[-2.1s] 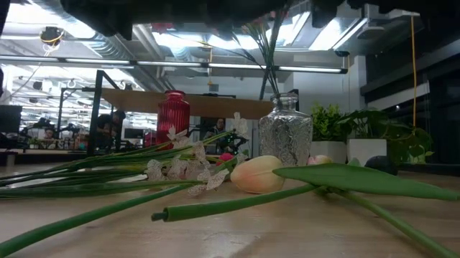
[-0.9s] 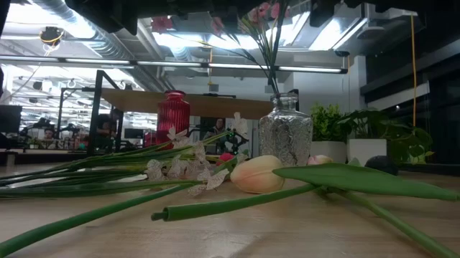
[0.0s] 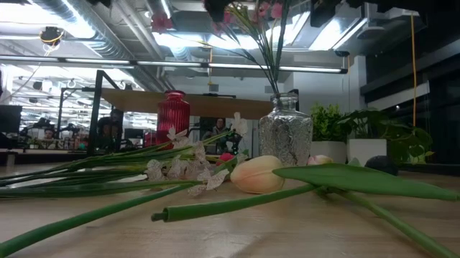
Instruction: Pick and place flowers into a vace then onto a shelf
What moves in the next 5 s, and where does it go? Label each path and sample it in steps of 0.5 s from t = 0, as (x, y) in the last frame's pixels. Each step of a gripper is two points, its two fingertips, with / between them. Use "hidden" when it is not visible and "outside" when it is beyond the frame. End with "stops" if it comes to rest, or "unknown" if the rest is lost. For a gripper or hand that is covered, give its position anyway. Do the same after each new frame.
yellow flower bunch: (285, 10) (297, 6) (295, 9) (289, 18) (290, 32) (283, 48) (282, 61) (285, 67) (288, 71) (290, 73) (291, 74)
robot's left gripper: outside outside (178, 14)/(178, 13) (175, 21)/(175, 20) stops
robot's right gripper: outside outside outside (286, 7)/(286, 7) (290, 31)/(290, 31) (280, 48)/(280, 48) (280, 61)/(280, 62) (283, 60)/(282, 66) (305, 64)/(304, 70) (322, 76)/(321, 82) (341, 76)/(340, 78)

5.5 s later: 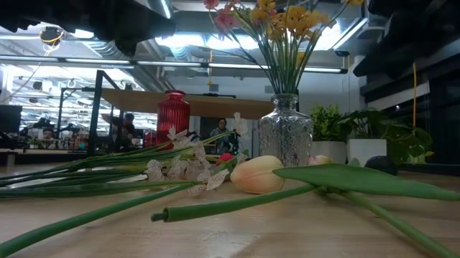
robot's left gripper: (174, 27)/(174, 27) (165, 21)/(165, 20) (155, 16)/(155, 16) (154, 21)/(154, 21) (154, 21)/(154, 21) (154, 21)/(154, 21) (153, 25)/(153, 24) stops
robot's right gripper: (356, 67)/(356, 67) (387, 46)/(386, 47) outside/(457, 46) (450, 48)/(447, 51) (450, 48)/(447, 51) (443, 49)/(435, 55) (423, 37)/(403, 61) (450, 105)/(417, 117) outside/(431, 158) outside/(439, 188) outside/(447, 213)

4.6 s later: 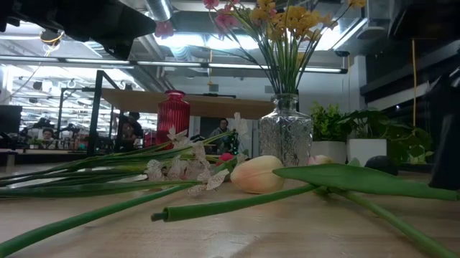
peach tulip: (356, 181) (356, 181) (351, 143) (339, 41) (348, 31) (340, 22) (312, 16) (294, 15) (276, 15) (264, 19) (262, 29)
robot's left gripper: (153, 27)/(152, 26) (153, 27)/(152, 27) (153, 27)/(152, 27) (153, 27)/(152, 27) (153, 28)/(152, 27) (157, 37)/(157, 36) (171, 19)/(171, 19) (171, 11)/(171, 11) stops
robot's right gripper: outside/(441, 191) outside/(449, 214) (446, 159)/(446, 159) (373, 55)/(372, 56) (330, 14)/(330, 14) outside outside outside outside outside (245, 21)/(245, 21)

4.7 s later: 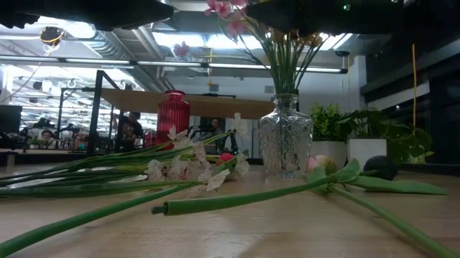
pink flower bunch: (259, 70) (259, 69) (260, 67) (260, 64) (260, 62) (259, 61) stops
peach tulip: (262, 23) (262, 33) (264, 40) (269, 45) (276, 46) (284, 47) (287, 48) (288, 49) (290, 50) (292, 52) (295, 54)
robot's right gripper: (246, 8)/(246, 8) (246, 29)/(246, 29) (247, 40)/(247, 40) (250, 44)/(250, 44) (250, 49)/(251, 49) (250, 51)/(252, 52) (250, 49)/(253, 51) (250, 50)/(253, 50) (263, 48)/(266, 47) (285, 41)/(287, 41) (302, 37)/(303, 38)

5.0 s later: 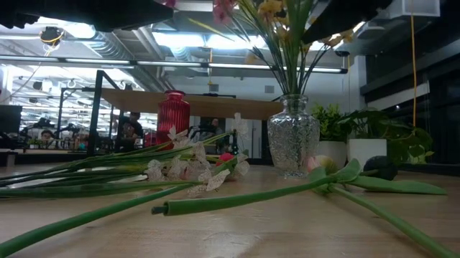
white flower bunch: (121, 169) (121, 169) (121, 169) (121, 169) (121, 169) (121, 169) (121, 169) (121, 169) (124, 170) (135, 168) (130, 134)
red tulip: (131, 202) (131, 202) (131, 202) (131, 202) (131, 202) (131, 202) (131, 202) (131, 202) (131, 202) (131, 200) (130, 193)
robot's left gripper: (171, 12)/(171, 12) (170, 13)/(169, 12) (140, 19)/(140, 19) (83, 56)/(83, 56) (53, 86)/(44, 80) (35, 140)/(16, 134) (10, 171)/outside (28, 170)/(1, 169) (27, 190)/(7, 194) (10, 193)/(9, 193) (17, 148)/(16, 148)
robot's right gripper: (302, 37)/(303, 38) (342, 37)/(340, 38) (359, 9)/(357, 10) outside/(352, 1) (353, 1)/(352, 3) (353, 13)/(352, 15) stops

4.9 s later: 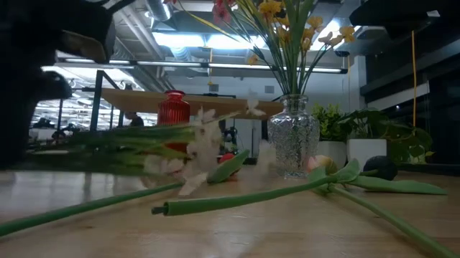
white flower bunch: (132, 150) (123, 68) (102, 11) (60, 9) (80, 4) hidden (176, 4) (173, 7) (171, 10) (171, 18) (175, 32)
red tulip: (130, 194) (129, 186) stops
robot's left gripper: (9, 161)/(9, 161) (44, 78)/(43, 78) (66, 28)/(65, 28) outside outside outside outside outside (171, 5)/(171, 5) (171, 9)/(171, 9) (177, 25)/(177, 25)
robot's right gripper: (353, 13)/(352, 15) (354, 12)/(353, 14) (355, 12)/(353, 14) (355, 12)/(353, 14) (355, 12)/(353, 14) (342, 42)/(341, 43) (338, 48)/(338, 49) (338, 48)/(338, 49) (321, 58)/(321, 58) (312, 64)/(312, 64) (312, 64)/(312, 64)

